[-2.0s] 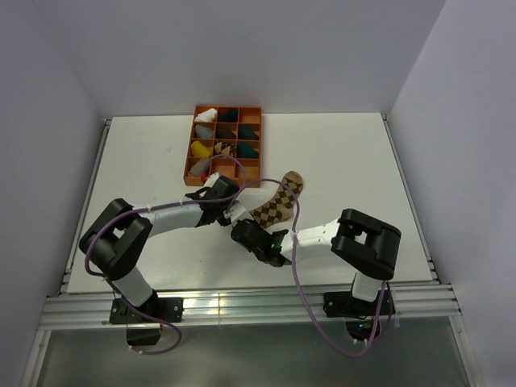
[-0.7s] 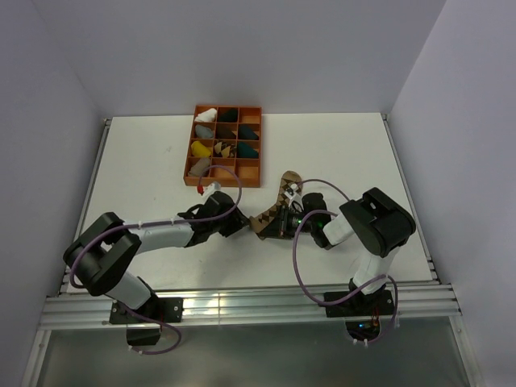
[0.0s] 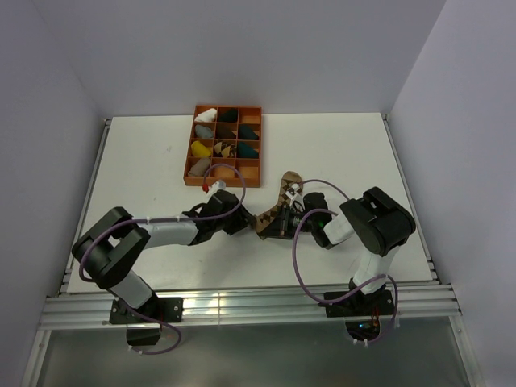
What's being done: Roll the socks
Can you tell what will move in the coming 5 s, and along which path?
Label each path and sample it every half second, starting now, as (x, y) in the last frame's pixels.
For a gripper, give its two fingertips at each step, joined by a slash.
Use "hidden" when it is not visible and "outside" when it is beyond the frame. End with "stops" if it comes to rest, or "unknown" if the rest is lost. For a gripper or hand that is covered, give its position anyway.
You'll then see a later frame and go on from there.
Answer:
robot's left gripper: (246, 224)/(255, 218) (252, 224)/(258, 220) (256, 222)/(258, 221) (257, 224)/(259, 223) (256, 224)/(258, 223) (256, 224)/(258, 223) (254, 223)/(255, 222) (249, 221)/(251, 220) stops
robot's right gripper: (262, 233)/(262, 233) (262, 233)/(263, 233) (267, 227)/(274, 227) (261, 226)/(271, 220) (259, 232)/(265, 227) (260, 238)/(267, 233) (258, 239)/(268, 232) (253, 235)/(263, 228) (252, 234)/(262, 227) (247, 227)/(257, 220) (248, 234)/(256, 228)

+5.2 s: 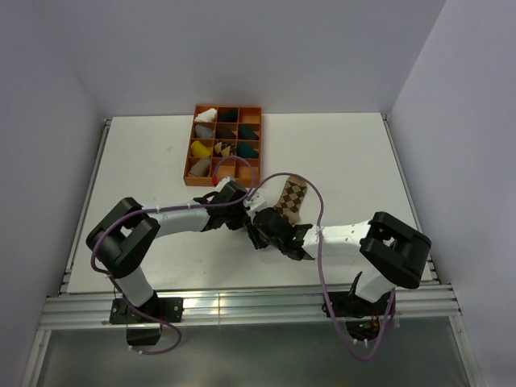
robot's left gripper: (249, 223)/(251, 222) (250, 223)/(252, 222) (244, 223)/(251, 218) (239, 218)/(251, 209) (246, 226)/(257, 220) (252, 225)/(261, 220) (260, 223)/(263, 221) (262, 222)/(264, 221) (259, 222)/(261, 221) (259, 222)/(261, 221) (254, 222)/(258, 220)
robot's right gripper: (249, 236)/(257, 230) (253, 235)/(261, 230) (256, 230)/(256, 230) (263, 232)/(263, 232) (265, 232)/(265, 232) (266, 232)/(266, 232) (268, 232)/(268, 232) (269, 231)/(275, 230) (264, 230)/(274, 224) (260, 238)/(270, 231) (263, 232)/(263, 232)

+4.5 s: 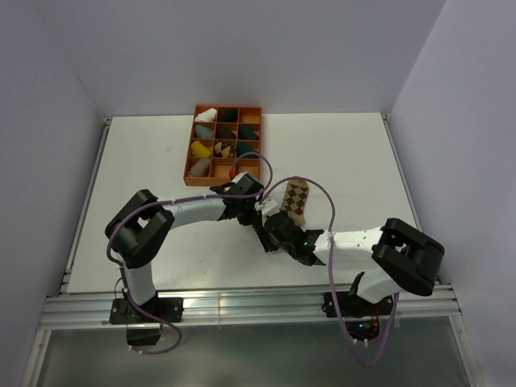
robot's left gripper: (259, 222)/(261, 221) (249, 222)/(257, 219) (243, 223)/(254, 217) (244, 221)/(256, 214) (248, 223)/(257, 217) (257, 221)/(262, 218) (261, 219)/(261, 219) (261, 218)/(261, 218) (260, 219)/(260, 219) (250, 220)/(262, 215) (236, 216)/(252, 206)
robot's right gripper: (260, 237)/(270, 231) (263, 231)/(263, 231) (263, 230)/(263, 230) (265, 229)/(265, 230) (266, 231)/(266, 231) (266, 231)/(267, 231) (267, 224)/(275, 223) (263, 232)/(274, 226) (259, 234)/(269, 227) (264, 229)/(264, 229) (256, 230)/(256, 230)

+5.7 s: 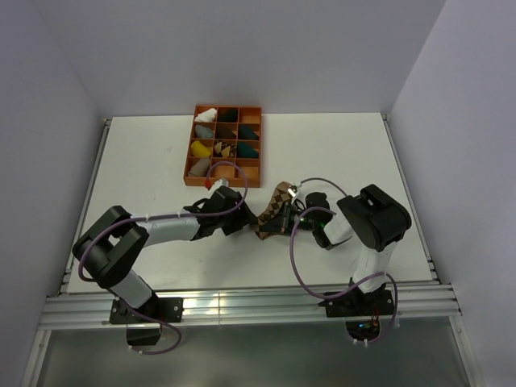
robot's left gripper: (242, 226)/(256, 218) (247, 226)/(259, 219) (260, 222)/(260, 221) (259, 221)/(260, 221) (260, 223)/(260, 223) (262, 223)/(262, 223) (262, 223)/(262, 223) (262, 223)/(263, 223) (255, 221)/(263, 219) (233, 217)/(248, 210) (236, 223)/(250, 216)
robot's right gripper: (262, 228)/(262, 228) (264, 229)/(264, 229) (267, 227)/(271, 228) (280, 199)/(287, 199) (280, 195)/(288, 196) (280, 194)/(288, 194) (267, 232)/(278, 227) (261, 237)/(271, 230) (265, 229)/(265, 229) (255, 226)/(255, 226) (255, 224)/(255, 224)

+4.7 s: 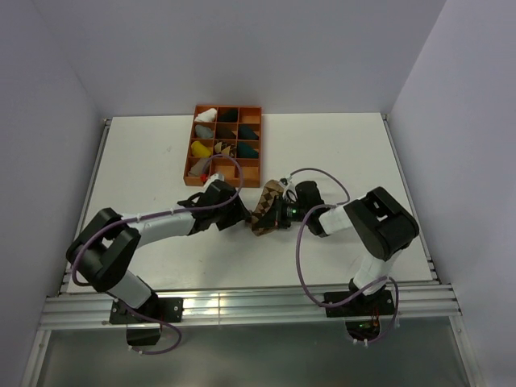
robot's left gripper: (235, 221)/(249, 214) (237, 223)/(250, 215) (242, 221)/(247, 217) (247, 217)/(247, 217) (247, 217)/(247, 217) (246, 217)/(246, 217) (234, 220)/(249, 213) (228, 216)/(243, 208) (234, 222)/(247, 214) (244, 219)/(250, 215) (247, 217)/(249, 215)
robot's right gripper: (257, 225)/(257, 225) (255, 224)/(255, 224) (254, 224)/(254, 224) (251, 217)/(260, 213) (248, 230)/(257, 221) (250, 231)/(257, 225) (255, 224)/(255, 224) (254, 223)/(254, 223) (254, 224)/(254, 224) (256, 223)/(256, 223) (248, 219)/(259, 211)

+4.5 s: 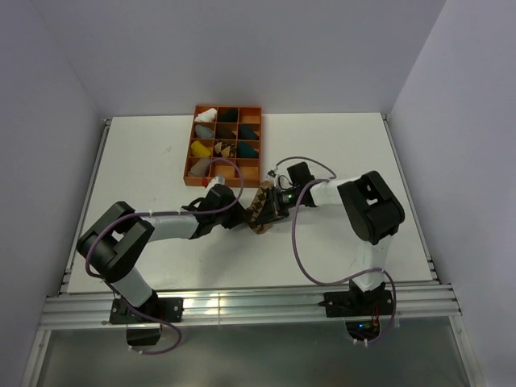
robot's left gripper: (245, 218)/(250, 215) (247, 217)/(249, 216) (244, 218)/(246, 217) (244, 219)/(247, 218) (232, 221)/(250, 214) (220, 220)/(236, 211) (230, 222)/(243, 213) (238, 224)/(249, 215) (250, 215)/(251, 214) stops
robot's right gripper: (257, 222)/(257, 223) (247, 221)/(258, 213) (245, 235)/(257, 222) (247, 233)/(255, 223) (250, 225)/(250, 225) (251, 225)/(251, 225) (254, 225)/(255, 225) (255, 225)/(256, 226) (258, 223)/(260, 223) (254, 222)/(266, 215) (248, 233)/(260, 220)

